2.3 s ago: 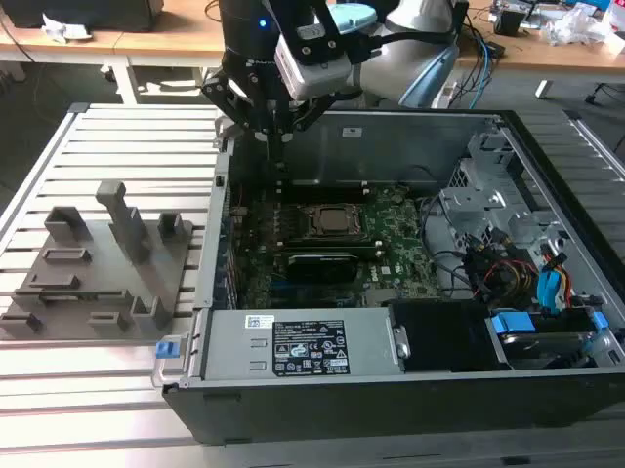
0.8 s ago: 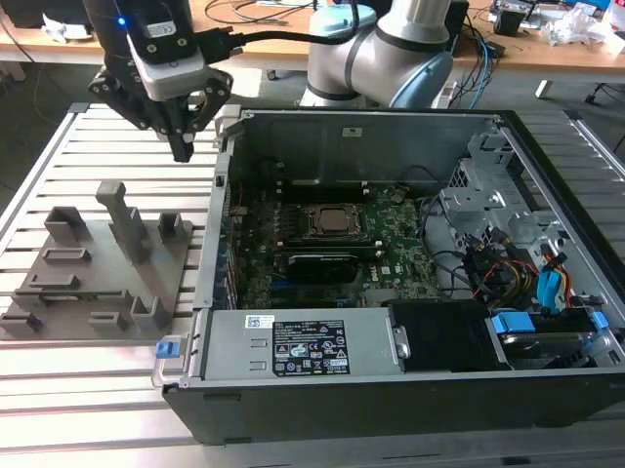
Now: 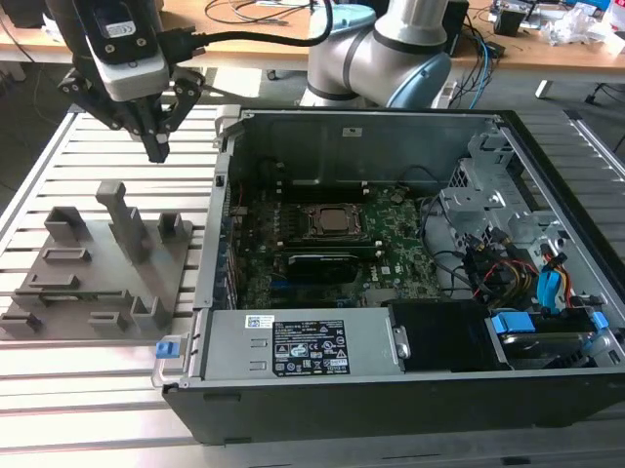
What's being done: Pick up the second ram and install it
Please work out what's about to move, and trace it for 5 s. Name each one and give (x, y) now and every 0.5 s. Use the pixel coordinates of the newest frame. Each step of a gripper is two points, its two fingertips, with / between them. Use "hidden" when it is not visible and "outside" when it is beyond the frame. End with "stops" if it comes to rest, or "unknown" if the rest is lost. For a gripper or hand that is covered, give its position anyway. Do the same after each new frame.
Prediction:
gripper: (167, 177)/(166, 177) (151, 178)/(150, 178) (130, 179)/(129, 179) (114, 179)/(113, 179) (99, 180)/(99, 180) (83, 181)/(83, 181) (72, 182)/(72, 182) (54, 183)/(53, 183) (48, 187)/(47, 187) (41, 200)/(41, 200) (41, 209)/(40, 209)

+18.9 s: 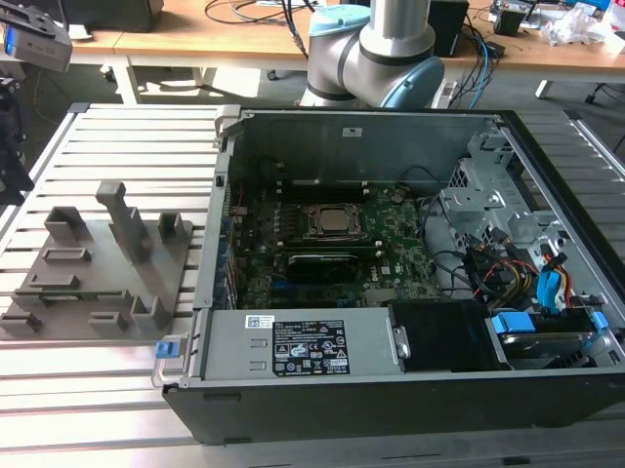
gripper: (34, 216)/(32, 220) (37, 209)/(27, 227) (39, 211)/(29, 229) (43, 216)/(33, 235) (48, 224)/(39, 242) (51, 228)/(42, 246) (54, 233)/(45, 251) (56, 236)/(48, 254) (58, 239)/(50, 257) stops

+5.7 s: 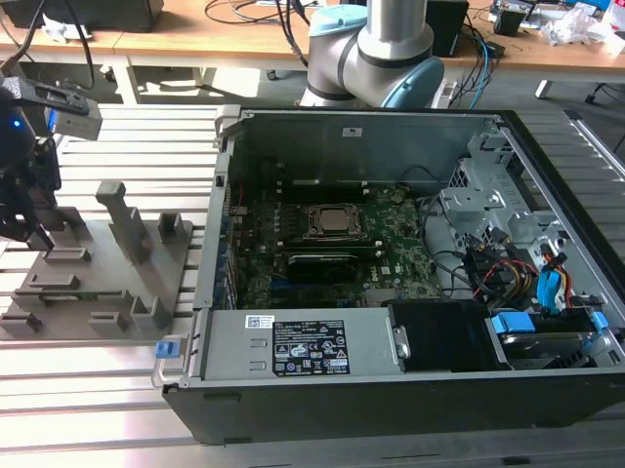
gripper: (63, 246)/(55, 264) (65, 249)/(57, 267) (66, 251)/(58, 269) (68, 253)/(60, 271) (69, 255)/(62, 273) (70, 257)/(63, 274) (73, 260)/(65, 278) (75, 263)/(68, 281) (76, 268)/(68, 285) (74, 272)/(67, 289) (74, 274)/(68, 291)

